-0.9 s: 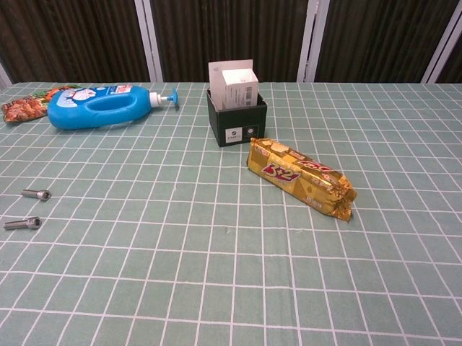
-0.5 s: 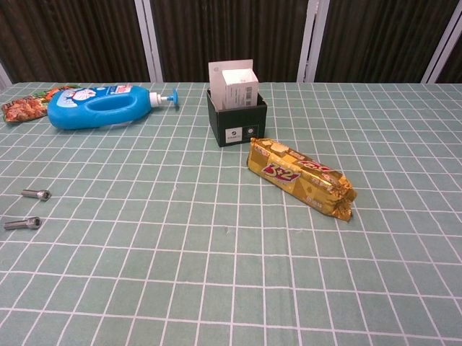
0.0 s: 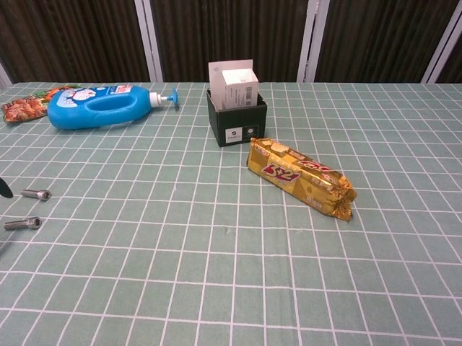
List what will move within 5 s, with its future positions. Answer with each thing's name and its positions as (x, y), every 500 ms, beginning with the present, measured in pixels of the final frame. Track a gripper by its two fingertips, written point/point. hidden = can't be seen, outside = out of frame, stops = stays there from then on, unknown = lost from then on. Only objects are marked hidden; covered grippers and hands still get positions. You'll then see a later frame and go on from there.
silver metal bolt: (23, 223) (23, 223) (23, 222) (23, 216) (25, 210) (29, 211) (33, 213) stops
black two-finger gripper: (12, 197)/(0, 218) (17, 216)/(6, 230) (20, 218)/(13, 230) (14, 212)/(10, 221) (16, 203)/(14, 212) (22, 201)/(17, 212) (29, 193)/(17, 210) (1, 158)/(0, 179) (24, 172)/(13, 187) (31, 183)/(20, 194) (31, 189)/(25, 197)

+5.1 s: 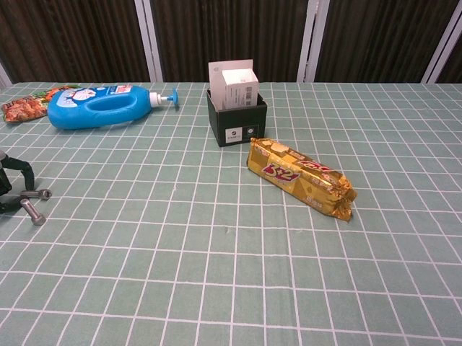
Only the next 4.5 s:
silver metal bolt: (37, 194) (38, 188) (38, 182) (30, 185) (19, 187) (3, 188) (4, 195) (7, 192) stops
black two-finger gripper: (30, 190)/(26, 197) (28, 185)/(26, 192) (29, 178)/(27, 186) (21, 179)/(18, 187) (10, 180)/(7, 187) (0, 180)/(0, 187) (0, 186)/(0, 192) (7, 180)/(0, 189) (21, 161)/(0, 177) (7, 117)/(0, 139)

